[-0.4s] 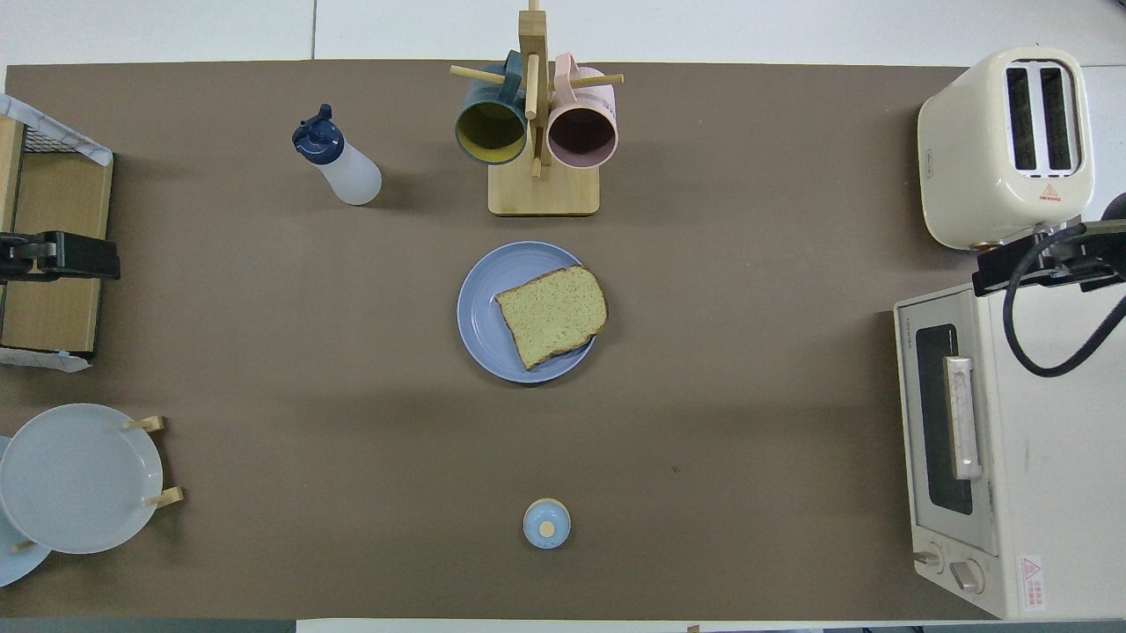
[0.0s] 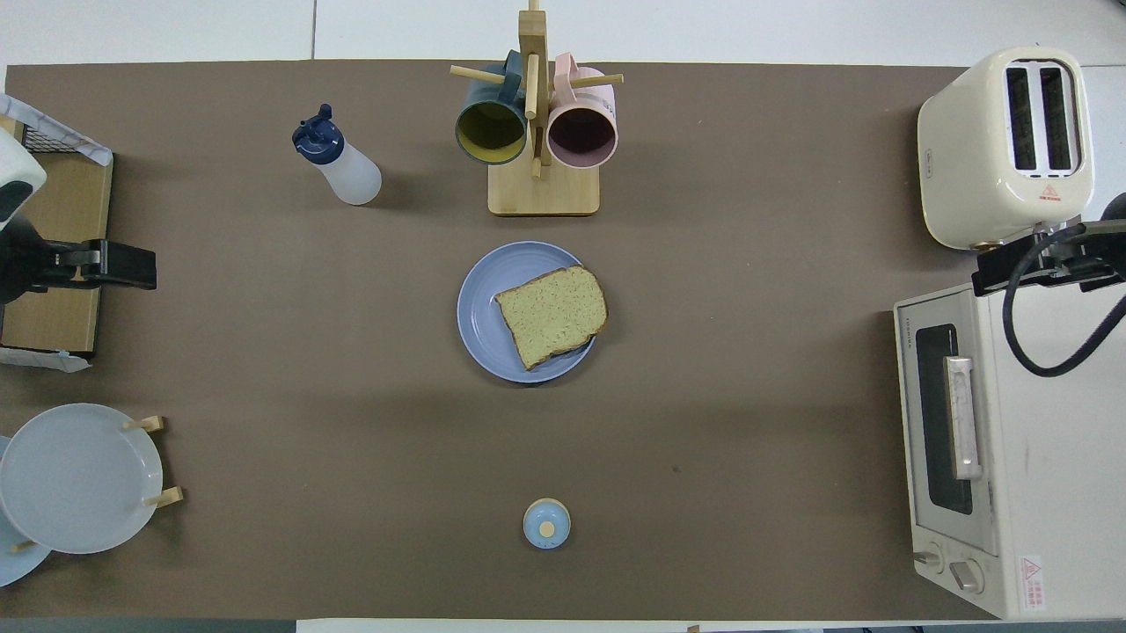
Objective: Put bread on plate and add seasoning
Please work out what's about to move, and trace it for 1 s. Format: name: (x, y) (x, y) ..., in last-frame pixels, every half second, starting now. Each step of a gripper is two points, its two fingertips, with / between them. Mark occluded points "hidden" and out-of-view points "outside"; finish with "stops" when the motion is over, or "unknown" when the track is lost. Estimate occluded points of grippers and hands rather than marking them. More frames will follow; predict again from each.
robot's left gripper: (143, 276)/(40, 280) (163, 281)/(65, 287) (163, 292)/(67, 294)

